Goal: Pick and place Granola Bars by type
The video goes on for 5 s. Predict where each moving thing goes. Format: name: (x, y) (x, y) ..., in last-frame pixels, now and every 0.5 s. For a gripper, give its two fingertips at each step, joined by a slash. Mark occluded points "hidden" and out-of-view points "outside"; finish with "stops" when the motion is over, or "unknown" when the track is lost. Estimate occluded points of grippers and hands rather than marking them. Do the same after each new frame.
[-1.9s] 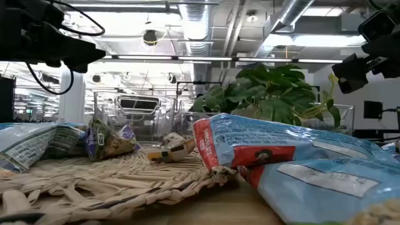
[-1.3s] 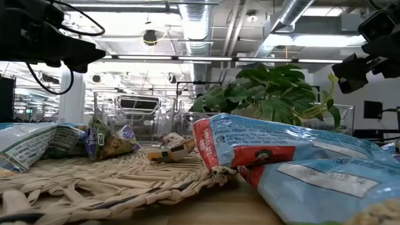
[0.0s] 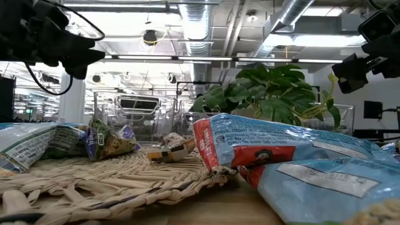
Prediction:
blue and orange granola bar: (39, 133) (39, 133) (39, 133) (39, 133) (40, 131) (43, 127) (53, 119) (102, 79) (188, 46) (169, 70) (152, 95)
robot's left gripper: (104, 55)/(95, 46) (102, 68)/(92, 61) (85, 86)/(74, 77) (26, 106)/(7, 95) (11, 138)/outside (16, 140)/(2, 137) (13, 131)/(13, 131) (100, 77)/(99, 77) (186, 50)/(187, 49) (174, 83)/(174, 83) (139, 97)/(139, 97)

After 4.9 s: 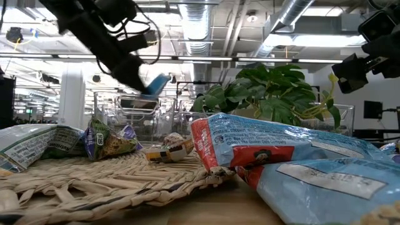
blue and orange granola bar: (154, 89) (145, 116) (138, 137) stops
tan granola bar: hidden hidden hidden hidden hidden hidden hidden hidden hidden (131, 89) (157, 34)
green and white granola bar: (38, 145) (38, 145) (38, 145) (38, 145) (38, 145) (38, 145) (38, 145) (38, 145) (44, 146) (54, 147) (54, 147)
purple and blue granola bar: (111, 141) (111, 141) (111, 141) (111, 141) (111, 141) (111, 141) (111, 141) (111, 141) (124, 142) (142, 143) (142, 143)
robot's left gripper: (147, 93)/(148, 93) (135, 99)/(135, 99) (138, 89)/(139, 90) (120, 57)/(115, 48) (88, 87)/(87, 76) (98, 118)/(102, 115) (89, 139)/(94, 138) (87, 141)/(92, 139) (89, 140)/(89, 140) (137, 86)/(137, 86) (159, 31)/(159, 31)

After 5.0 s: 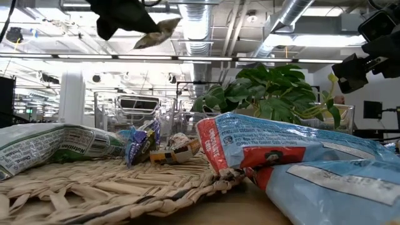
tan granola bar: (157, 34) (160, 48) (142, 93) (124, 137) stops
robot's left gripper: (159, 31)/(159, 31) (161, 47)/(161, 47) (136, 81)/(136, 81) (133, 83)/(134, 84) (142, 76)/(145, 77) (169, 40)/(169, 35) (113, 31)/(101, 10) (66, 65)/(58, 39) (93, 77)/(92, 66) (75, 111)/(74, 101) (75, 126)/(76, 115)

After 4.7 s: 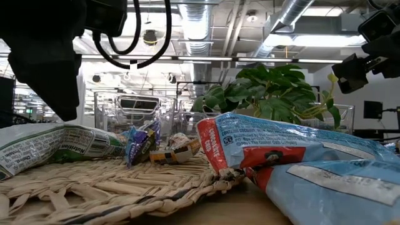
green and white granola bar: (54, 147) (54, 145) (55, 143) (57, 141) (102, 28) (172, 24) (146, 74) (131, 102) (124, 137) stops
purple and blue granola bar: (142, 143) (142, 143) (142, 143) (151, 144) (139, 147) stops
robot's left gripper: (75, 118)/(75, 108) (73, 138)/(74, 129) (71, 156)/(71, 151) (69, 153)/(69, 152) (111, 16)/(107, 5) (194, 26)/(194, 24) (146, 80)/(146, 80) (138, 84)/(138, 84) (132, 88)/(134, 90) (140, 82)/(139, 79) (119, 65)/(101, 61)

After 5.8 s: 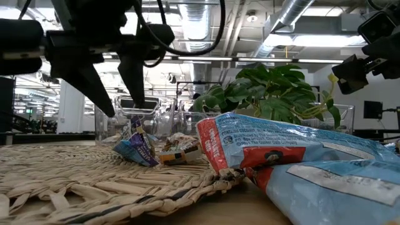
purple and blue granola bar: (136, 146) (137, 146) (142, 147) (154, 137) (172, 68) (197, 27) (209, 55) (209, 76) (208, 96) (207, 107) (201, 133)
orange and white nut bar: (181, 151) (181, 151) (185, 151) (192, 151) stops
robot's left gripper: (143, 107)/(118, 116) (150, 125)/(126, 134) (153, 145)/(128, 155) (147, 147)/(135, 151) (163, 73)/(154, 73) (193, 33)/(191, 33) (198, 71)/(198, 72) (195, 84)/(195, 86) (195, 82)/(196, 86) stops

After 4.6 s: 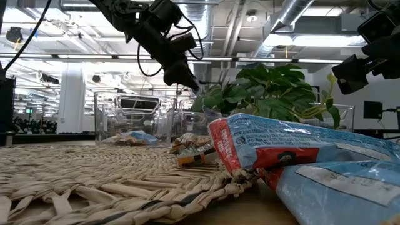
purple and blue granola bar: (207, 109) (200, 139) (200, 139) (200, 139) (200, 139) (200, 139) hidden hidden hidden (200, 139) (200, 139)
orange and white nut bar: (194, 152) (194, 152) (194, 152) (194, 152) (194, 152) (194, 152) (196, 152) (199, 151) (207, 135) (215, 79) (201, 36)
robot's left gripper: (196, 81)/(197, 86) (196, 79)/(197, 85) (203, 64)/(205, 65) (169, 57)/(150, 53) (179, 94)/(156, 106) (204, 118)/(180, 135) (202, 126)/(176, 143) (209, 135)/(189, 151) (197, 145)/(194, 147) (209, 79)/(206, 80) (205, 31)/(201, 31)

